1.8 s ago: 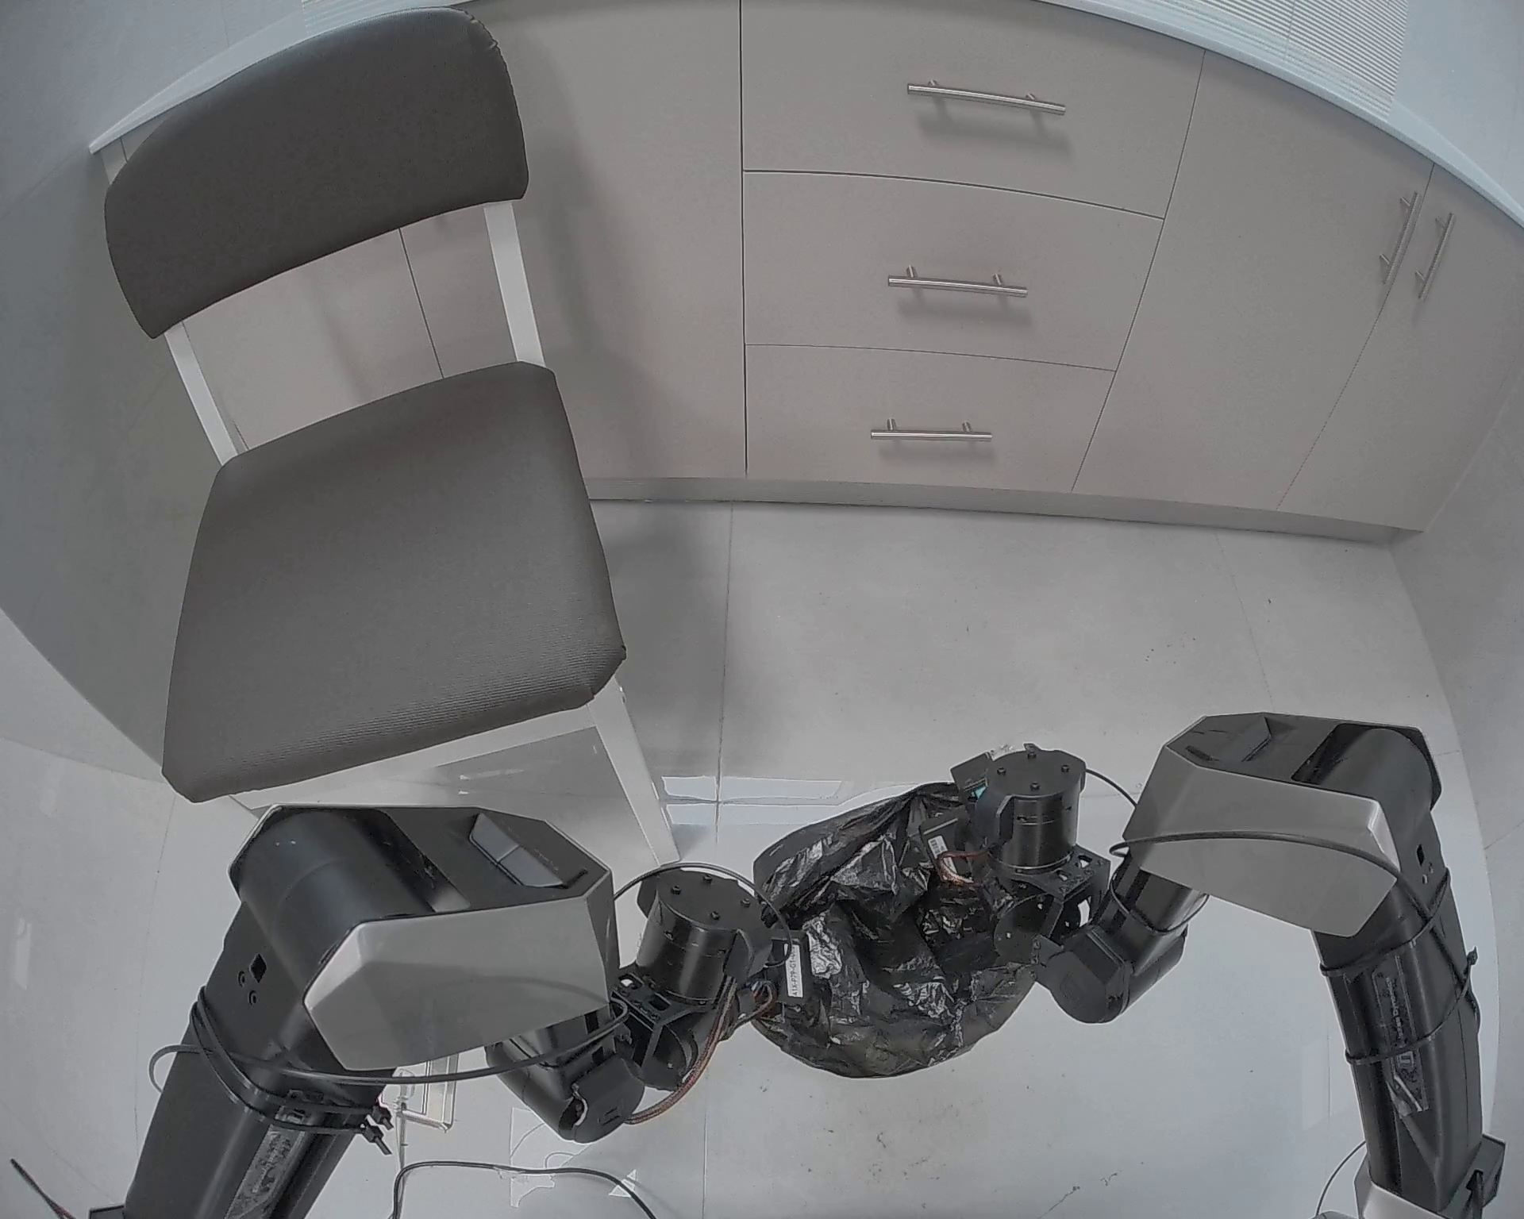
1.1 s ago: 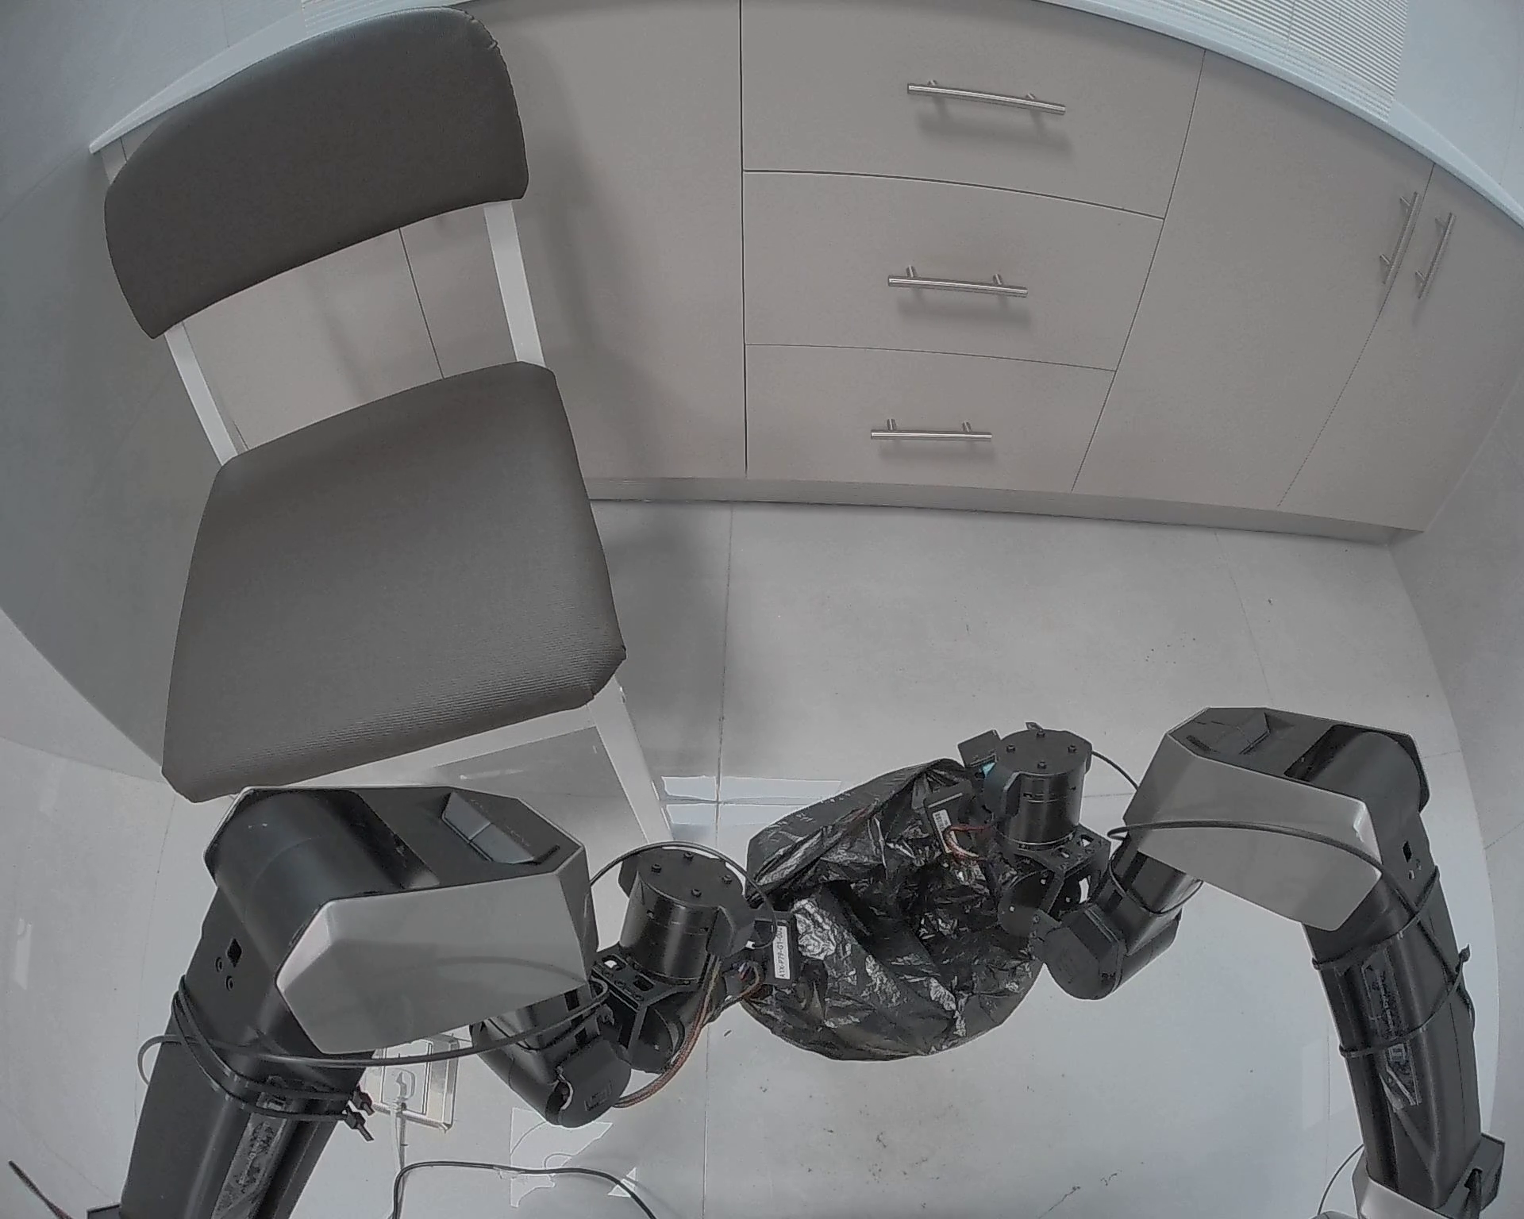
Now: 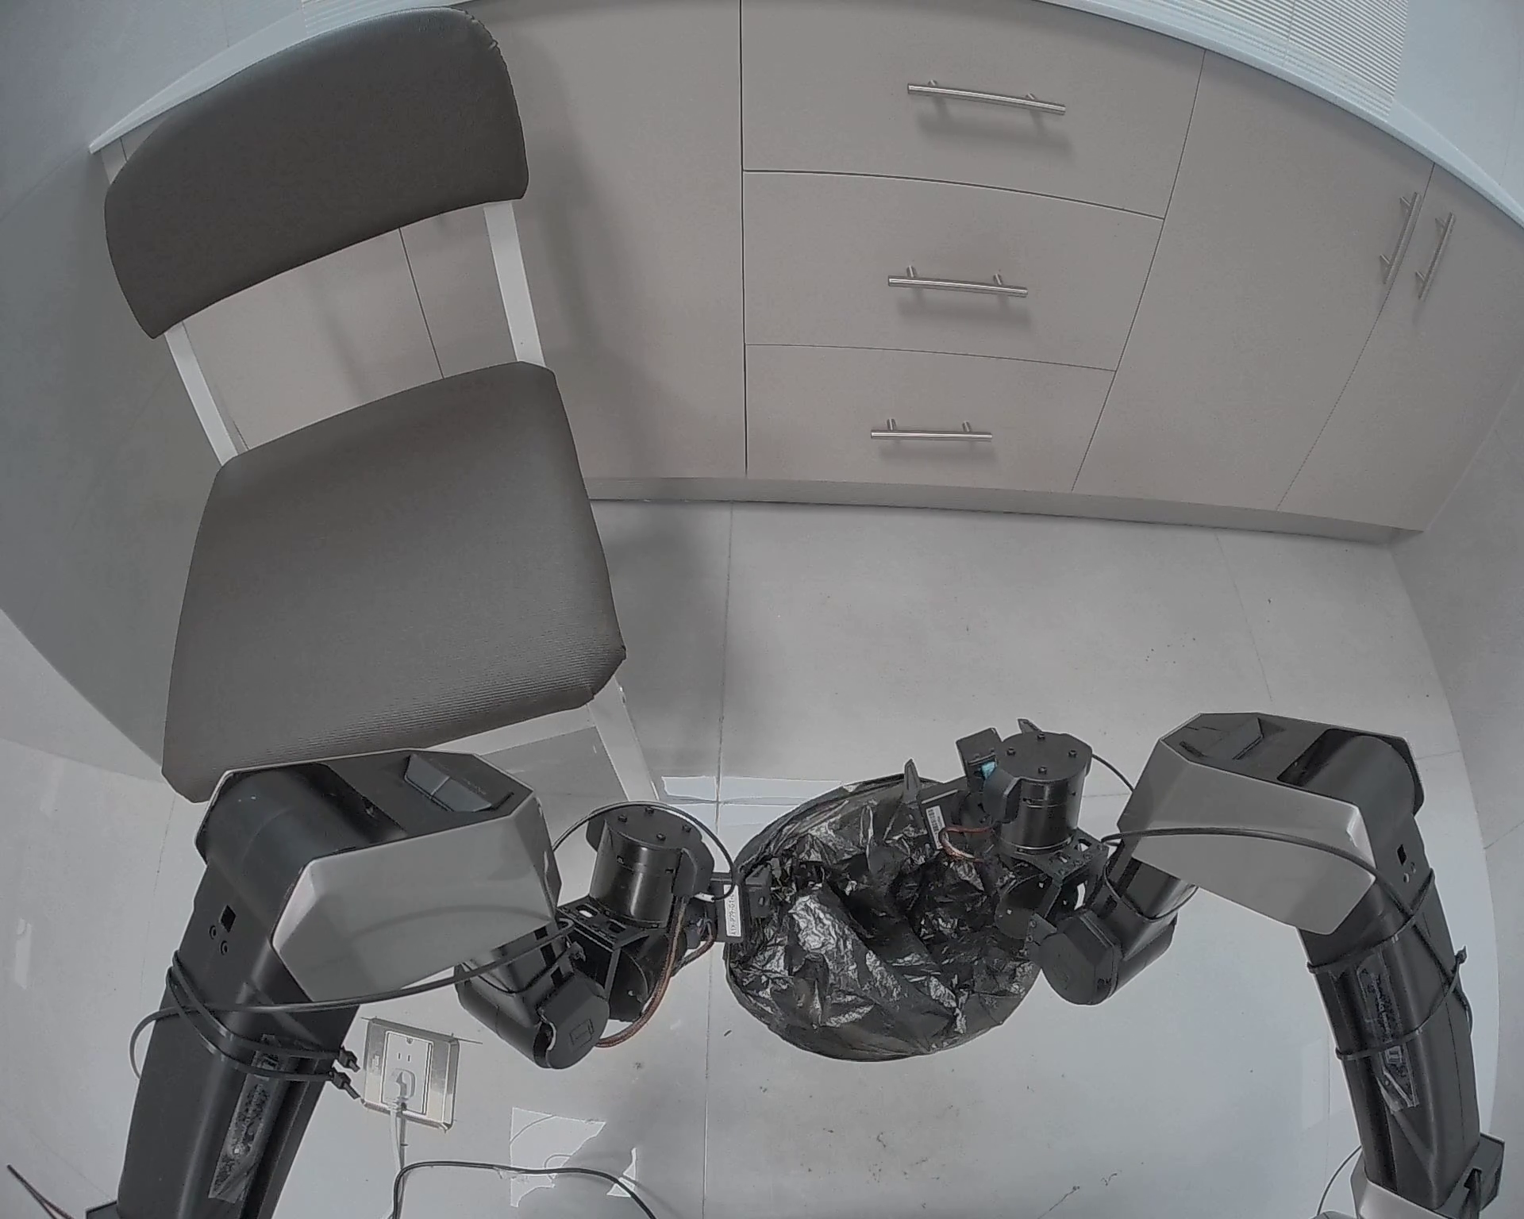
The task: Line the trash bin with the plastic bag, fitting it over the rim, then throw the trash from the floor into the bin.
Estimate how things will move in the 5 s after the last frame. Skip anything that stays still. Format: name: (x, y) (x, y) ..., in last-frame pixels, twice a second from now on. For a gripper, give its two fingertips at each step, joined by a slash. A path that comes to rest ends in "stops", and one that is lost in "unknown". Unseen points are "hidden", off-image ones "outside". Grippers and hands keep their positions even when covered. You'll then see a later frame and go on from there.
black plastic bag: (886, 917) (881, 919) (879, 924) (886, 926) (906, 934) (912, 936) (916, 932) (919, 921) stops
white trash bin: (895, 914) (893, 917) (891, 921) (895, 924) (913, 928) (919, 929) (921, 925) (923, 916) stops
robot's left gripper: (652, 866)/(761, 870) (634, 857)/(741, 857) (624, 895)/(731, 902) (635, 904)/(743, 908) (698, 935)/(810, 932) (701, 928)/(813, 924) (701, 932)/(812, 929) (701, 934)/(812, 932) (701, 934)/(812, 933) (733, 940)/(849, 944) (742, 969)/(857, 983)
robot's right gripper: (920, 760)/(1023, 724) (917, 765)/(1020, 728) (916, 764)/(1019, 728) (915, 766)/(1018, 729) (888, 812)/(987, 762) (877, 863)/(969, 801) (892, 858)/(982, 799) (904, 861)/(992, 806) (900, 875)/(988, 818) (897, 857)/(987, 799) (893, 832)/(987, 775)

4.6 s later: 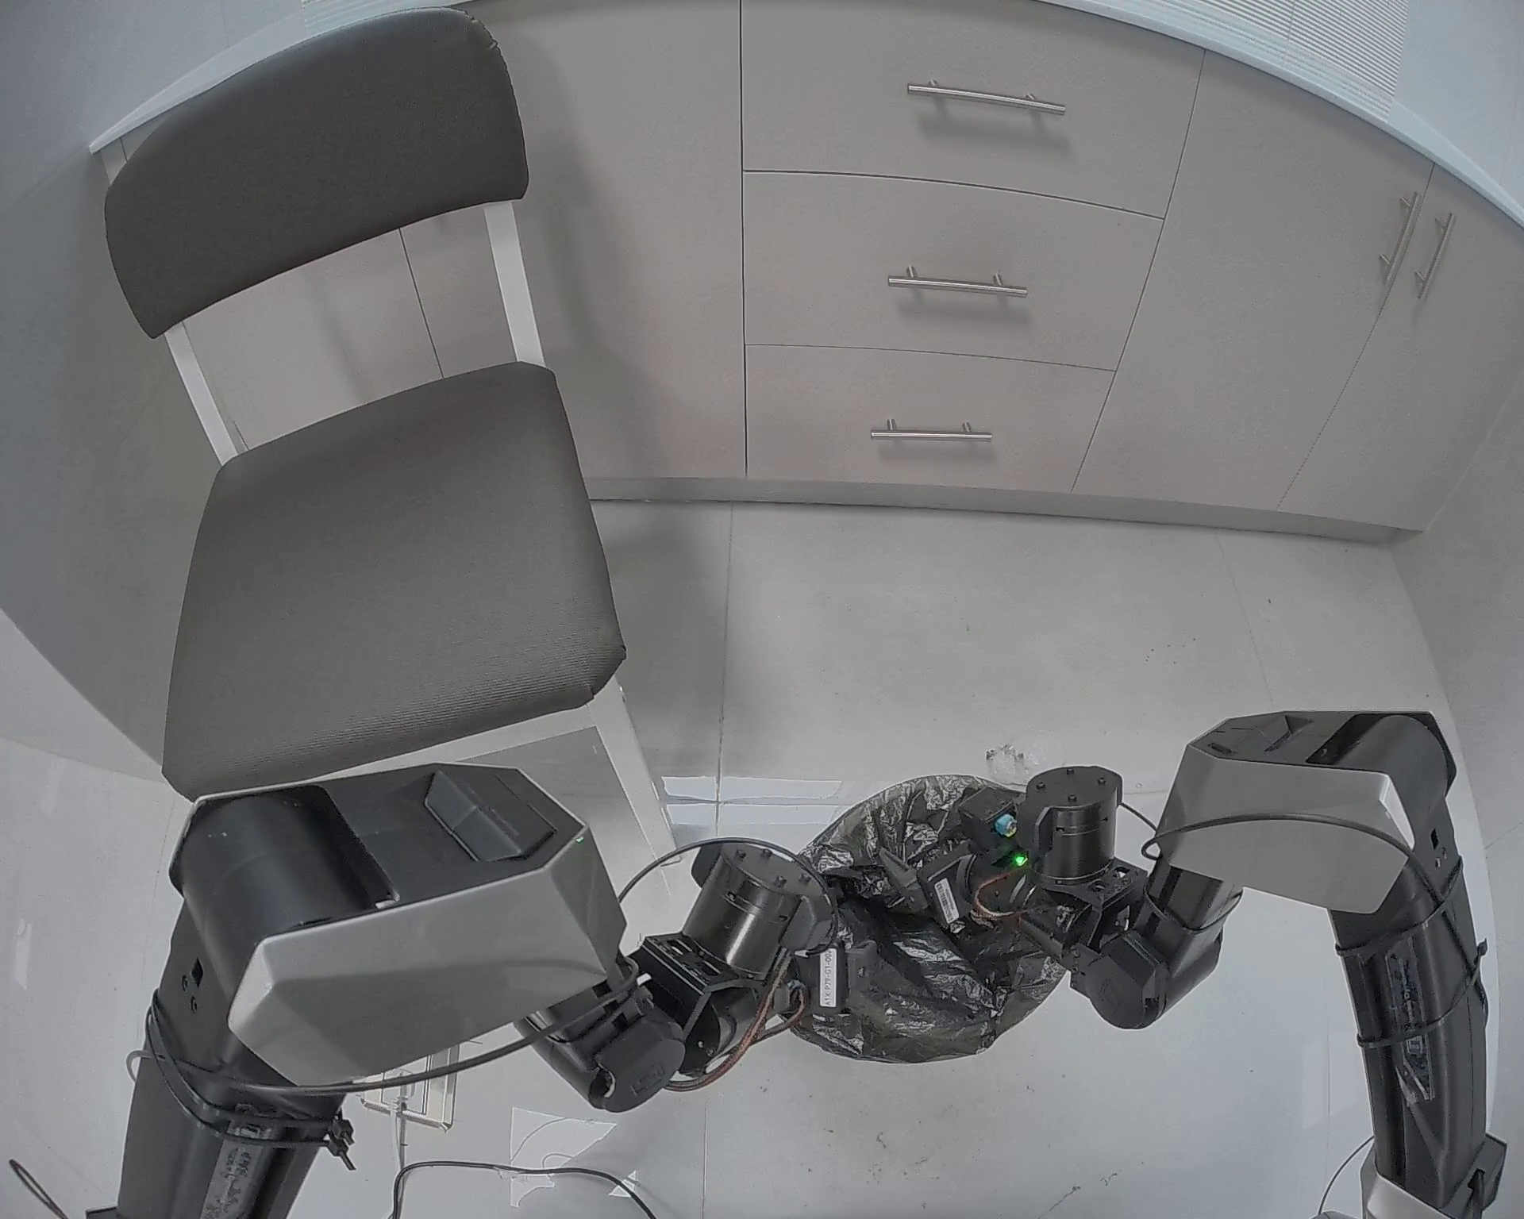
robot's left gripper: (746, 942)/(863, 948) (738, 976)/(853, 991) (748, 963)/(864, 974) (776, 923)/(891, 928) (766, 943)/(880, 952) stops
robot's right gripper: (892, 849)/(984, 791) (893, 831)/(987, 773) (917, 813)/(1010, 761) (956, 836)/(1043, 786) (1012, 841)/(1097, 796) (1032, 821)/(1117, 780) (937, 829)/(1030, 774) (897, 846)/(987, 787) (885, 831)/(972, 779) (887, 842)/(972, 790) (925, 839)/(1020, 788)

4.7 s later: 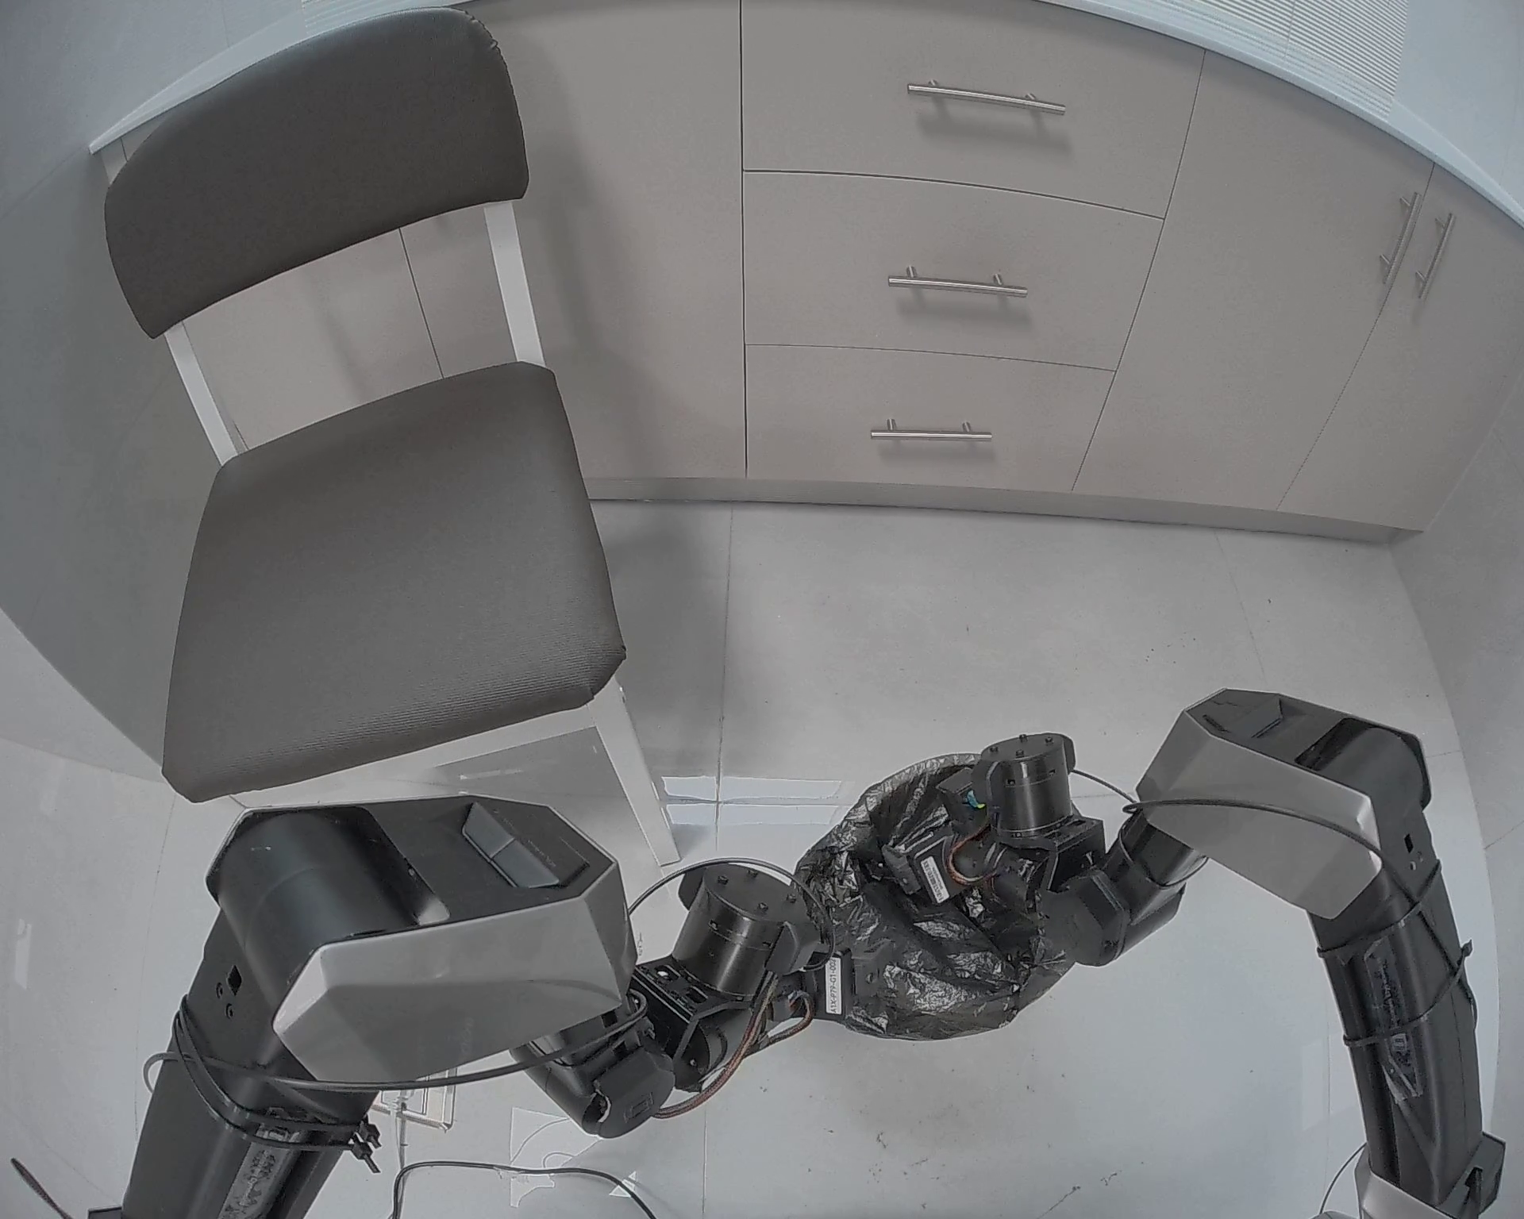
black plastic bag: (943, 898) (943, 898) (943, 898) (943, 898) (943, 898) (943, 898) (943, 898) (940, 898) (922, 899) (905, 901) (884, 905)
white trash bin: (950, 893) (950, 893) (950, 893) (950, 893) (950, 893) (950, 893) (950, 893) (947, 893) (930, 895) (913, 896) (894, 900)
crumpled clear plastic cup: hidden hidden (1022, 767) (1022, 767) (1022, 767) (1022, 767) (1022, 767) (1019, 767) (1008, 768) (997, 768) (984, 770)
robot's left gripper: (767, 939)/(881, 947) (743, 913)/(865, 924) (470, 690)/(614, 704) (64, 702)/(182, 692) outside/(68, 944) (5, 1004)/(104, 1019) (37, 1016)/(141, 1053) (46, 1019)/(150, 1059) (71, 1024)/(182, 1085) stops
robot's right gripper: (894, 845)/(981, 792) (966, 818)/(1066, 771) (1060, 679)/(1160, 664) (1066, 562)/(1160, 568) (1054, 516)/(1142, 533) (1051, 534)/(1138, 551) (1050, 539)/(1137, 556) (1050, 538)/(1136, 555) (1050, 537)/(1137, 554) (1049, 542)/(1135, 559) (1047, 553)/(1133, 567)

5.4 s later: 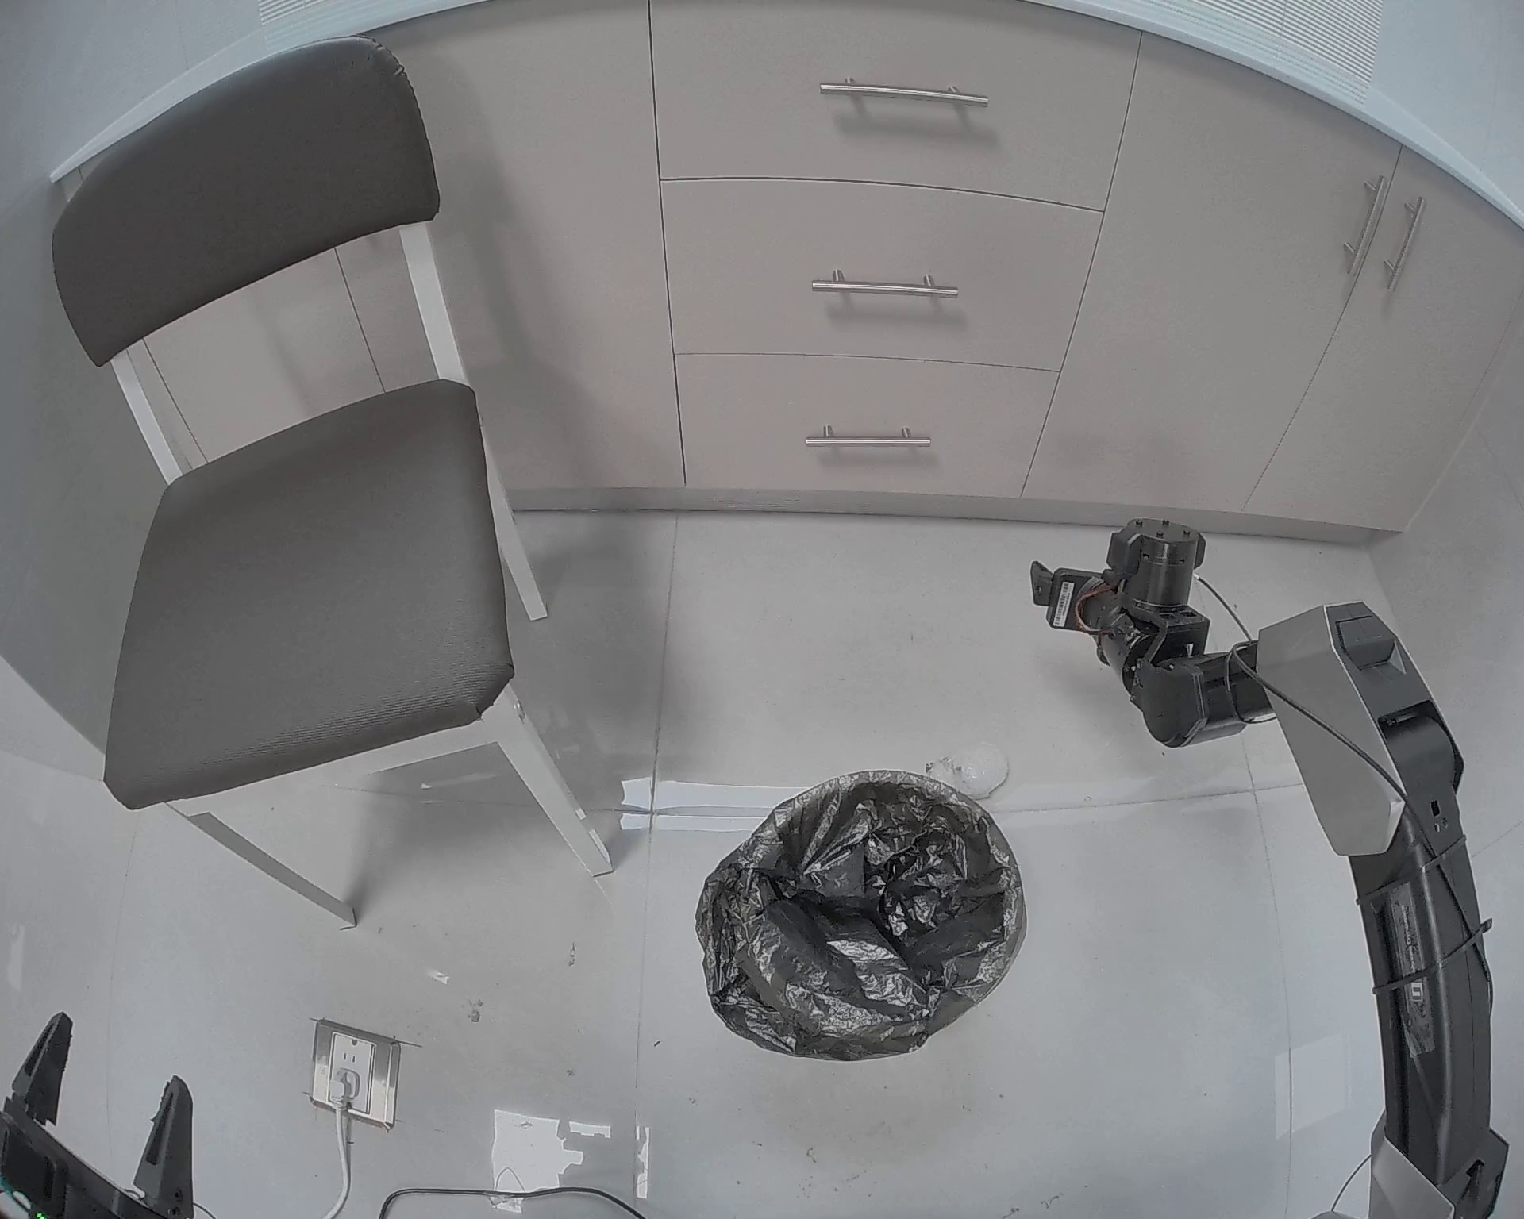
black plastic bag: (860, 917) (862, 957) (864, 1017) (864, 1019) (864, 1021) (864, 1021) (864, 1021) (864, 1021) (864, 1026) (865, 1051) (867, 1069)
white trash bin: (869, 912) (872, 950) (874, 1009) (874, 1011) (874, 1013) (874, 1014) (874, 1014) (874, 1014) (874, 1019) (874, 1044) (876, 1062)
crumpled clear plastic cup: (967, 774) (969, 800) (976, 843) (976, 845) (976, 847) (976, 848) (976, 848) (976, 848) hidden hidden hidden
robot's right gripper: (1042, 566)/(1129, 577) (1034, 578)/(1121, 587) (1011, 629)/(1097, 625) (997, 908)/(1073, 874) (978, 942)/(1053, 909) (973, 877)/(1048, 842) (957, 867)/(1033, 830) (952, 867)/(1028, 830) (952, 855)/(1028, 818) (951, 864)/(1026, 826) (951, 880)/(1026, 841)

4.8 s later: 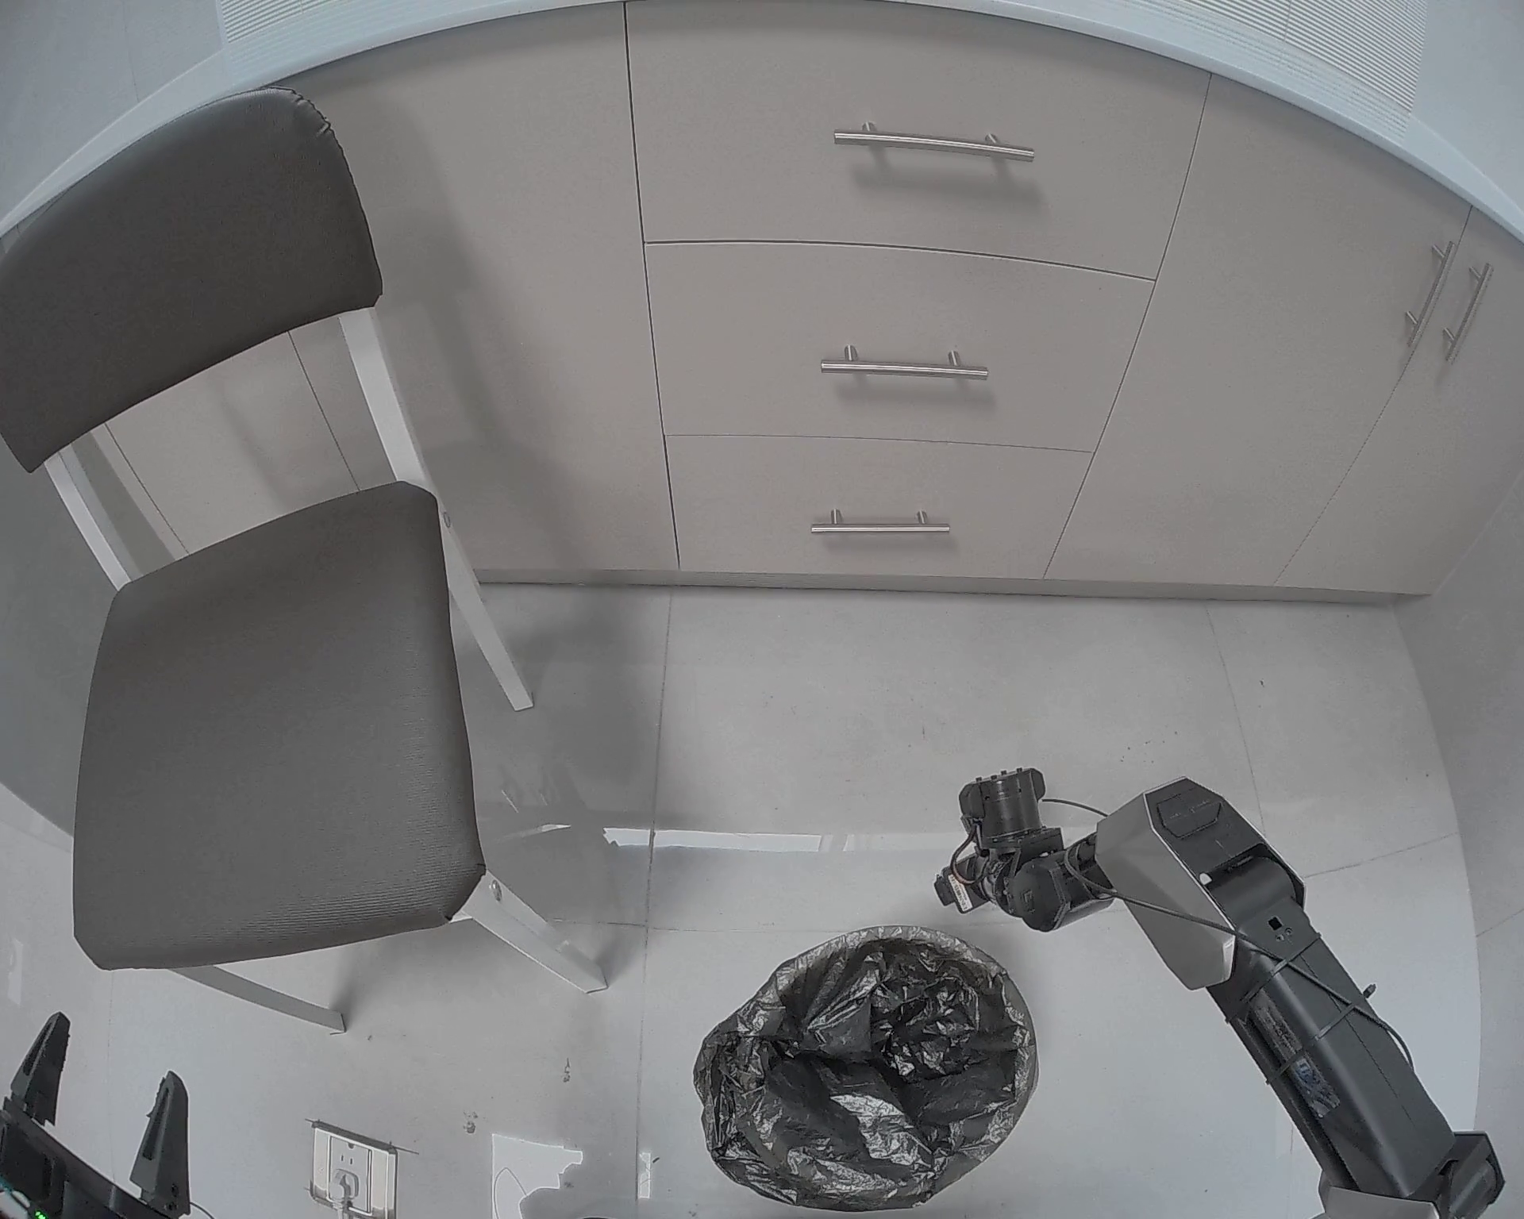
robot's right gripper: (951, 874)/(1025, 836) (954, 880)/(1028, 841) (958, 878)/(1033, 840) (951, 880)/(1026, 842) (951, 883)/(1025, 844) (955, 882)/(1024, 846) (990, 863)/(994, 861) (968, 891)/(1024, 860) (980, 908)/(1049, 862) (983, 904)/(1050, 861) (1011, 886)/(1021, 880)

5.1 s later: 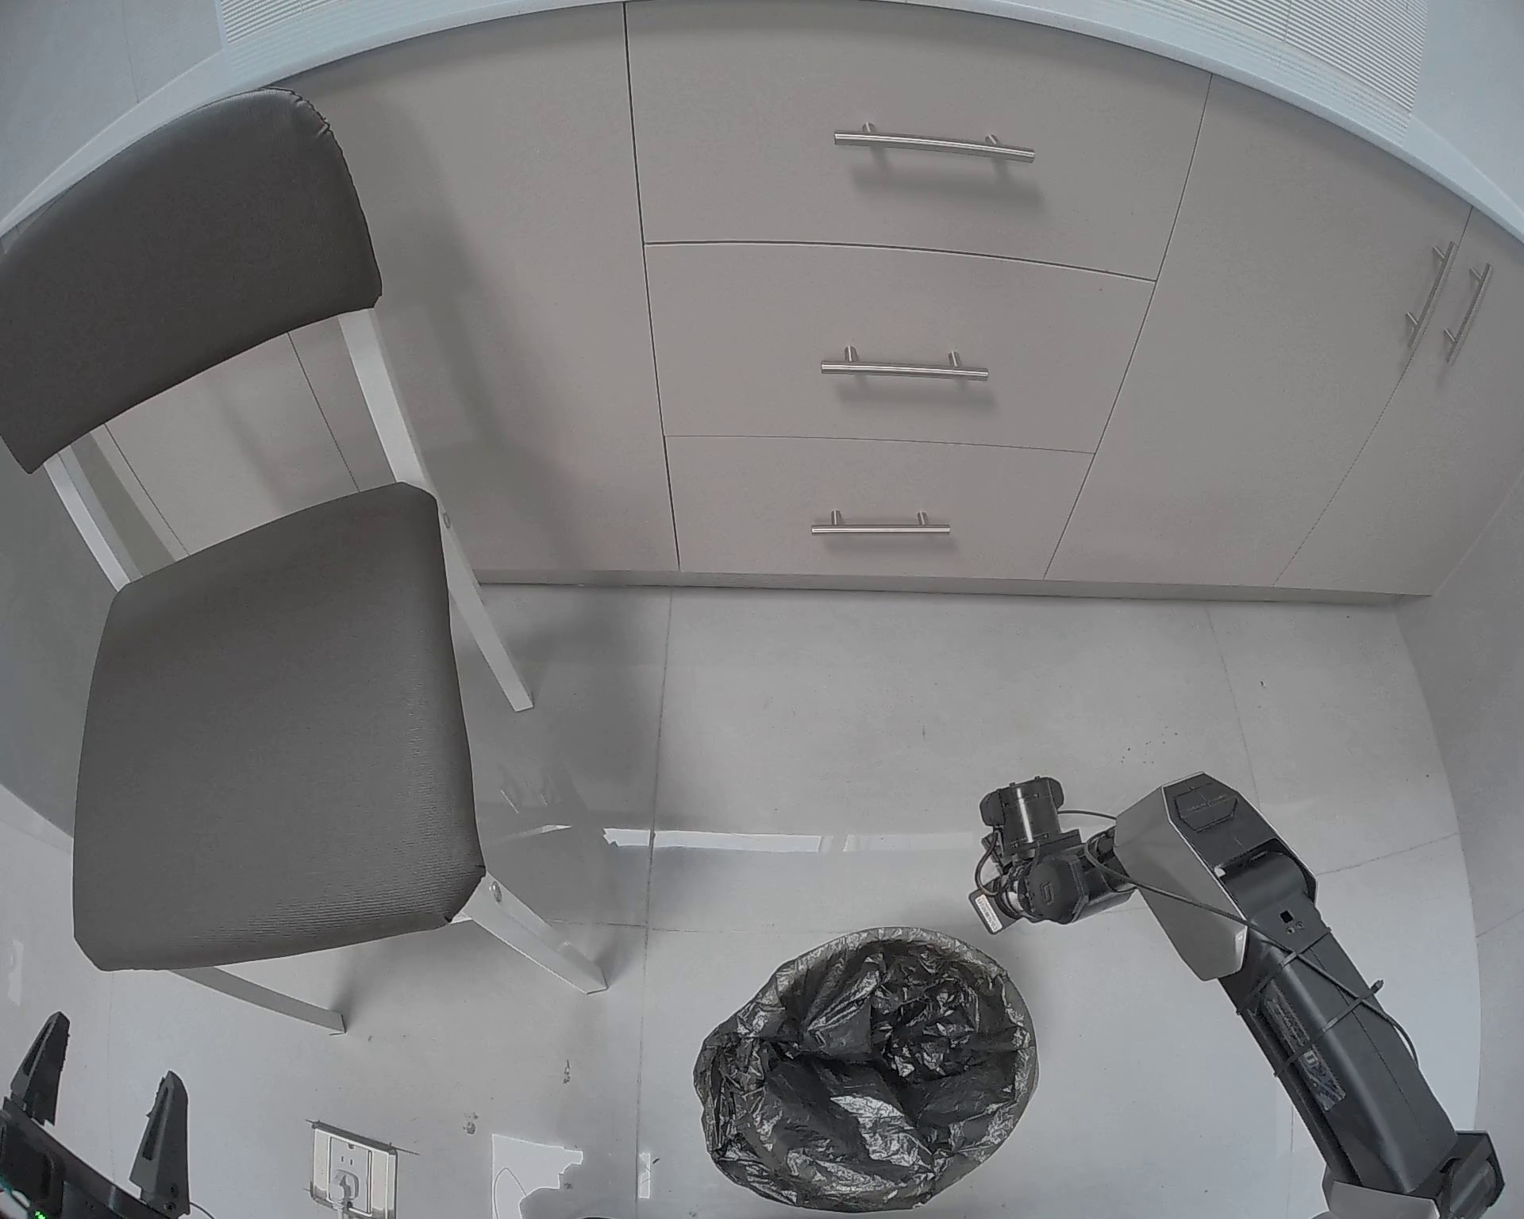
crumpled clear plastic cup: (1005, 890) hidden (1031, 800) (1009, 744) (957, 813) (923, 926) (913, 995) (903, 1027) (863, 1052) stops
robot's right gripper: (1010, 887)/(1020, 880) (1023, 893)/(1032, 887) (1030, 772)/(1041, 766) (995, 670)/(1007, 660) (908, 789)/(923, 777) (876, 916)/(891, 907) (890, 974)/(905, 965) (890, 993)/(905, 983) (842, 1023)/(948, 954) (862, 1013)/(931, 967) (899, 985)/(904, 982)

